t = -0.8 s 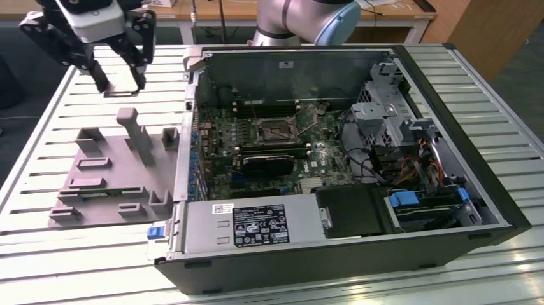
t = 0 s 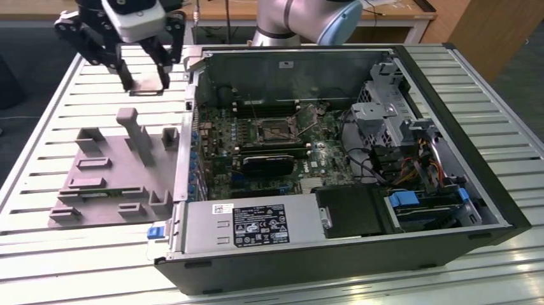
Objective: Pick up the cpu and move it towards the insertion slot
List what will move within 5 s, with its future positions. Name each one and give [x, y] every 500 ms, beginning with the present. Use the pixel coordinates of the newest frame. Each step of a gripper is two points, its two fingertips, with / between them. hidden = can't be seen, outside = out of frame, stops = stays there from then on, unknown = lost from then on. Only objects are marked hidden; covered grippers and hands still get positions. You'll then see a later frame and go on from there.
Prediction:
square silver CPU: [146, 84] [162, 83] [178, 82] [194, 81] [209, 81] [225, 80] [240, 80] [254, 79] [266, 79] [276, 79] [282, 79]
gripper: [174, 91]/[141, 92] [190, 91]/[157, 91] [205, 91]/[173, 91] [221, 90]/[189, 90] [236, 90]/[205, 90] [251, 90]/[220, 90] [266, 89]/[236, 89] [279, 89]/[249, 89] [291, 89]/[261, 88] [301, 89]/[271, 88] [307, 88]/[278, 88]

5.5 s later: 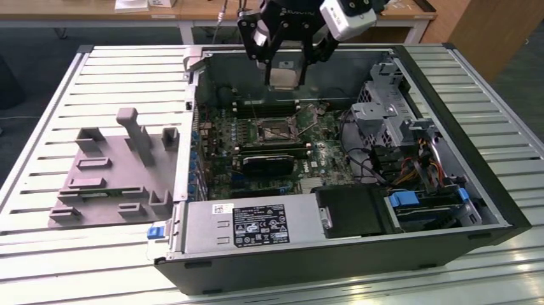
square silver CPU: [283, 79] [286, 80] [289, 81] [291, 81] [290, 78] [290, 74] [289, 70] [289, 67] [288, 64] [287, 61] [286, 59]
gripper: [307, 89]/[278, 88] [311, 90]/[282, 90] [314, 91]/[285, 92] [314, 90]/[285, 91] [312, 85]/[284, 86] [313, 82]/[286, 82] [312, 77]/[285, 78] [310, 73]/[284, 73] [309, 68]/[283, 69] stops

